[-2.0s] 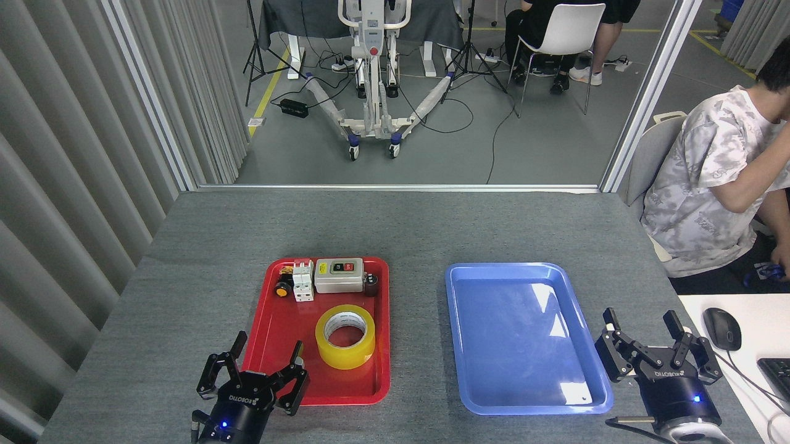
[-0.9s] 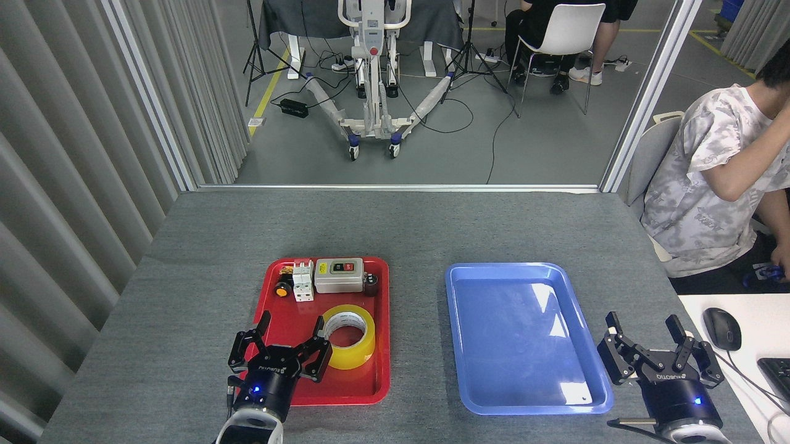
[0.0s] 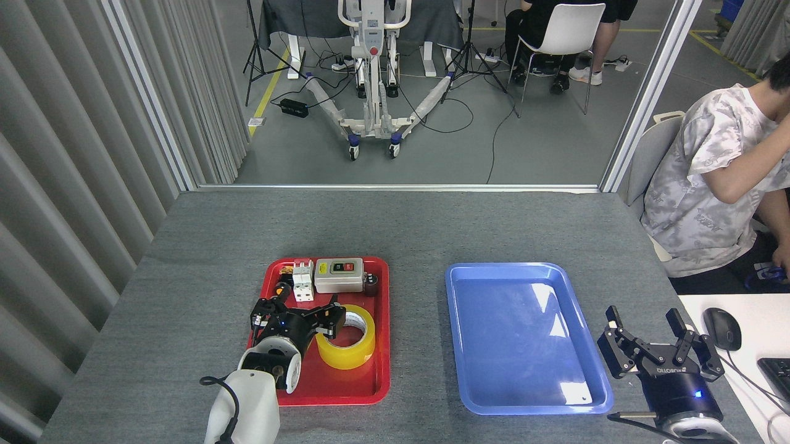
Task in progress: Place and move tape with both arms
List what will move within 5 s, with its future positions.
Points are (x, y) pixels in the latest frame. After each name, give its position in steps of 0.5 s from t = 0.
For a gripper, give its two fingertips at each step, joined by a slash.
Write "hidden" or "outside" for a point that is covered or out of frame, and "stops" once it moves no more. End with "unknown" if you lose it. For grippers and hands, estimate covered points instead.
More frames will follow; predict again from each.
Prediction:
yellow tape roll: (346, 337) (346, 337) (346, 337) (346, 337) (346, 337) (346, 337) (346, 337) (349, 337) (345, 329) (342, 309) (344, 328)
robot's left gripper: (286, 291)/(332, 295) (293, 321)/(337, 328) (308, 326)/(351, 334) (308, 325)/(349, 332) (308, 319)/(350, 327) (303, 324)/(345, 329) (316, 325)/(343, 328) (323, 324)/(337, 326) (322, 320)/(326, 320) (319, 304)/(319, 304) (328, 320)/(328, 320)
robot's right gripper: (668, 309)/(612, 308) (664, 311)/(608, 309) (664, 313)/(609, 311) (661, 314)/(606, 312) (659, 313)/(603, 311) (658, 314)/(602, 313) (660, 317)/(603, 315) (653, 319)/(597, 318) (648, 323)/(592, 323) (639, 326)/(583, 326) (600, 303)/(550, 308)

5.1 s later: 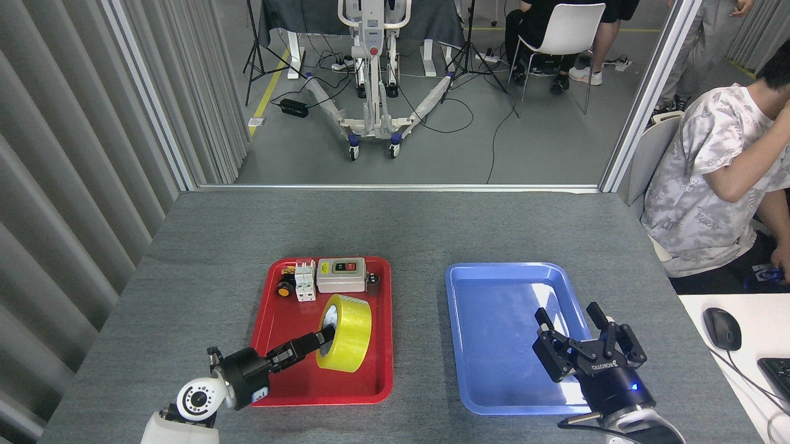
yellow tape roll: (344, 333) (382, 383) (404, 384) (403, 384) (400, 384) (397, 385) (389, 387) (387, 385) (390, 386) (398, 392) (432, 379)
robot's left gripper: (334, 335)/(334, 335) (378, 380)/(378, 380) (399, 379)/(399, 379) (396, 380)/(396, 380) (394, 379)/(394, 379) (393, 379)/(393, 379) (390, 384)/(390, 384) (387, 387)/(387, 383) (378, 385)/(379, 382) (372, 386)/(373, 383) (310, 337)/(322, 330)
robot's right gripper: (586, 304)/(539, 311) (571, 323)/(543, 331) (531, 369)/(505, 389) (469, 347)/(448, 382) (434, 340)/(415, 369) (404, 345)/(390, 365) (391, 349)/(384, 361) (389, 354)/(385, 361) (391, 353)/(386, 360) (394, 360)/(391, 364) (425, 358)/(423, 360)

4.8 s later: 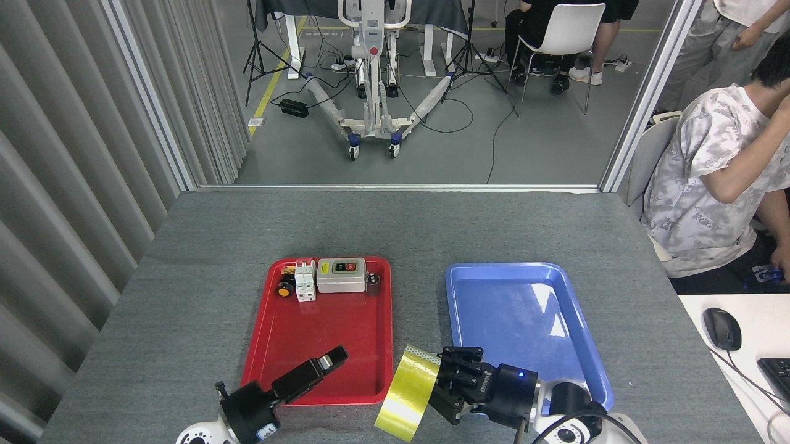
yellow tape roll: (407, 393) (472, 358) (535, 327) (560, 323) (541, 324) (531, 324) (528, 326) (525, 330) stops
robot's left gripper: (337, 357)/(340, 349) (267, 319)/(302, 322) (230, 346)/(281, 337) (240, 331)/(295, 329) (235, 333)/(290, 336) (242, 335)/(296, 340) (246, 338)/(300, 343) (247, 338)/(301, 343) (246, 338)/(300, 343) (247, 339)/(300, 343) (243, 333)/(296, 339)
robot's right gripper: (408, 363)/(407, 366) (477, 328)/(475, 330) (558, 314)/(556, 314) (584, 317)/(581, 317) (557, 327)/(553, 327) (554, 327)/(545, 326) (553, 329)/(540, 328) (556, 331)/(538, 328) (557, 332)/(537, 329) (552, 314)/(523, 312) (593, 293)/(549, 294)

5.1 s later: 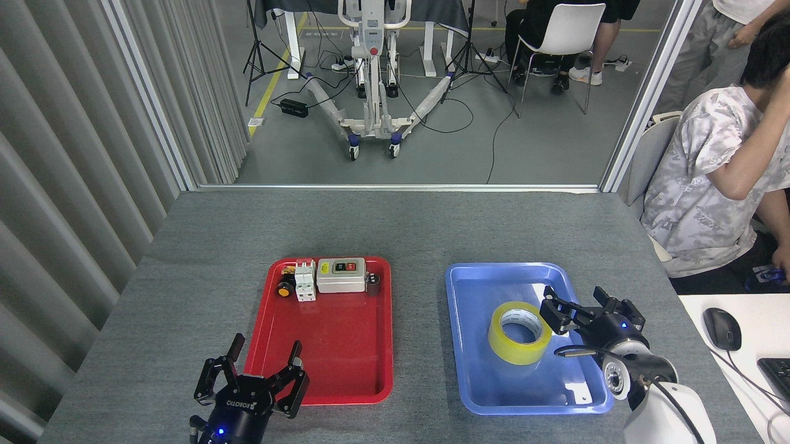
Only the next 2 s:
robot's right gripper: (595, 289)/(550, 290) (621, 322)/(565, 321) (620, 341)/(563, 342) (609, 348)/(552, 350) (604, 348)/(547, 351)

